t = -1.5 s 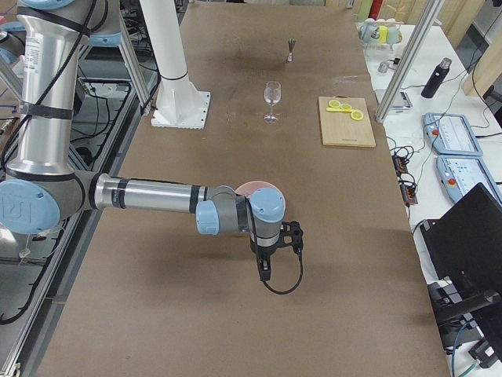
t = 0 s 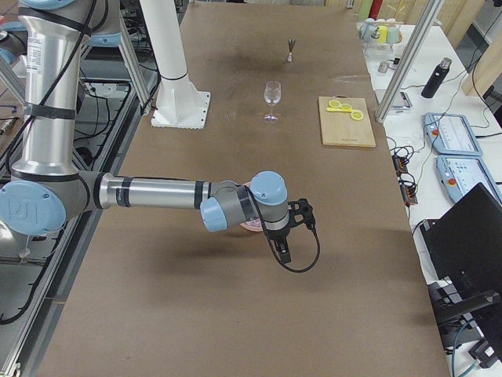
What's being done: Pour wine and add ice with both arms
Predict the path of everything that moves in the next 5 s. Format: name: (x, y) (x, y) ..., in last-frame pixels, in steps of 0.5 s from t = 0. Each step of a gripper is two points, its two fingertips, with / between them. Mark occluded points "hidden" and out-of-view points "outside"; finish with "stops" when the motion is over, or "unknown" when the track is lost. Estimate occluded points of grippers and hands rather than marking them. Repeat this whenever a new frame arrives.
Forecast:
robot's left gripper: outside outside outside outside/(295, 4) (300, 8)/(293, 15) (293, 24)/(287, 31) (287, 34)/(282, 42) (289, 38)/(286, 47) (293, 44)/(289, 53) (292, 48)/(288, 57) (291, 51)/(287, 58)

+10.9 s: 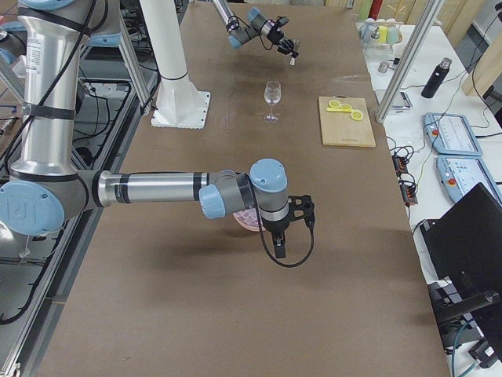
steel jigger: (295, 53) (289, 54) (284, 56) (279, 58) (277, 60) (276, 61) (274, 63) stops
robot's left gripper: (296, 59)/(295, 60) (291, 64)/(289, 66) (284, 67)/(281, 69) (280, 74)/(277, 75) (276, 75)/(272, 77) (275, 75)/(271, 76) (276, 74)/(272, 75) (275, 73)/(271, 74) (273, 73)/(269, 75) stops

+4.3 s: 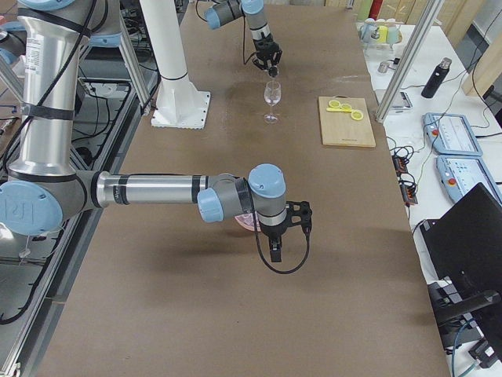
steel jigger: (272, 68) (273, 67) (274, 65) (275, 64) (277, 63) (280, 61) (280, 60) (279, 60) (278, 60) (277, 58) (286, 51)
robot's left gripper: (273, 76)/(269, 78) (274, 77)/(270, 79) (275, 75)/(271, 77) (277, 70)/(273, 72) (279, 69)/(275, 70) (281, 63)/(278, 66) (281, 62)/(277, 64) (280, 62)/(276, 64) (279, 61)/(275, 63) (280, 60)/(276, 63) (288, 58)/(284, 60)

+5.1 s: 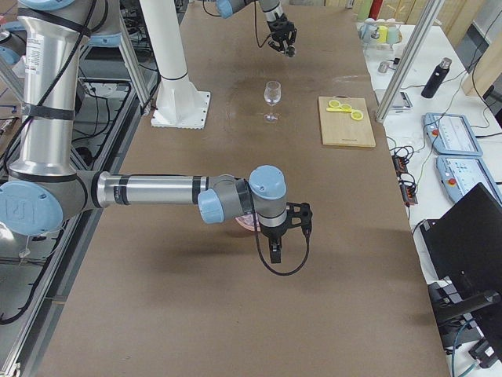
steel jigger: (288, 50) (297, 43) (298, 39) (299, 37) (304, 35) (303, 38) (297, 43) (292, 49) (290, 50) stops
robot's left gripper: (290, 57)/(286, 59) (299, 50)/(296, 52) (298, 48)/(295, 50) (300, 47)/(298, 49) (308, 42)/(307, 43) (302, 45)/(301, 47) (296, 51)/(295, 53) (293, 54)/(292, 56) (291, 56)/(290, 57) (290, 56)/(289, 58) (289, 52)/(284, 59)

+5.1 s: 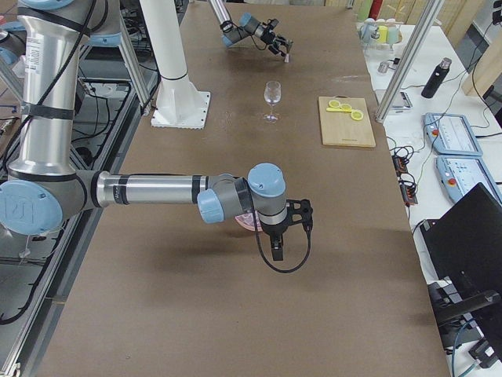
robot's left gripper: (289, 51)/(284, 59) (287, 50)/(282, 57) (279, 44)/(273, 51) (273, 43)/(265, 49) (282, 43)/(275, 49) (299, 24)/(292, 30) (305, 5)/(297, 12) outside/(293, 1) outside/(283, 0) stops
robot's right gripper: (278, 232)/(280, 257) (278, 232)/(280, 257) (278, 231)/(280, 257) (278, 231)/(280, 257) (278, 231)/(280, 257) (278, 231)/(280, 257) (278, 231)/(280, 257) (278, 231)/(280, 257) (279, 227)/(281, 253) (281, 204)/(284, 228) (276, 184)/(274, 206)

